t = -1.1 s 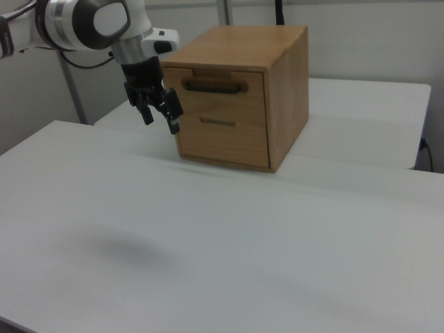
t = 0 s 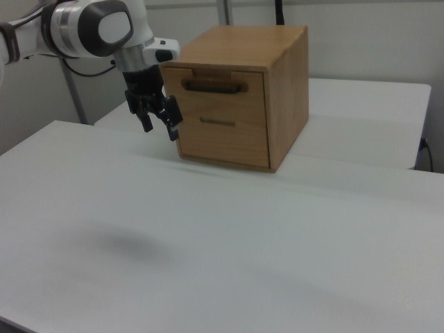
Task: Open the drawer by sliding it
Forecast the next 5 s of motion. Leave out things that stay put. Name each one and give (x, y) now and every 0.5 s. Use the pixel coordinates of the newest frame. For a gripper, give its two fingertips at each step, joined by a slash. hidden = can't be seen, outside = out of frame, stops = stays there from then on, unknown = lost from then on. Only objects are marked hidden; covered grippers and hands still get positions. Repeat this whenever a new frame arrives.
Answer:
wooden drawer with black handle: (217, 94) (217, 94) (217, 94) (217, 94) (217, 94) (217, 94) (215, 98) (211, 103) (202, 112) (195, 119) (193, 122)
robot gripper: (148, 130)/(174, 139) (166, 123)/(189, 135) (188, 107)/(200, 125) (212, 84)/(209, 111) (214, 82)/(210, 103) (210, 84)/(209, 98) (206, 88)/(205, 99) (201, 93)/(200, 103) (186, 106)/(185, 116) (174, 116)/(173, 125) (159, 122)/(164, 130)

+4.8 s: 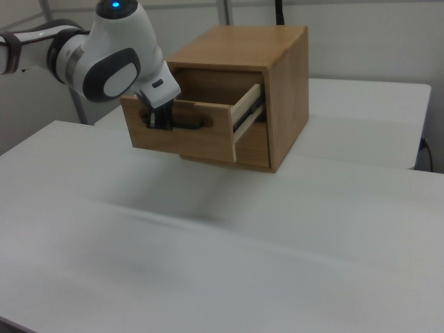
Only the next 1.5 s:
robot gripper: (170, 119)/(169, 128) (147, 126)/(159, 131) (125, 132)/(149, 134) (112, 135)/(143, 135)

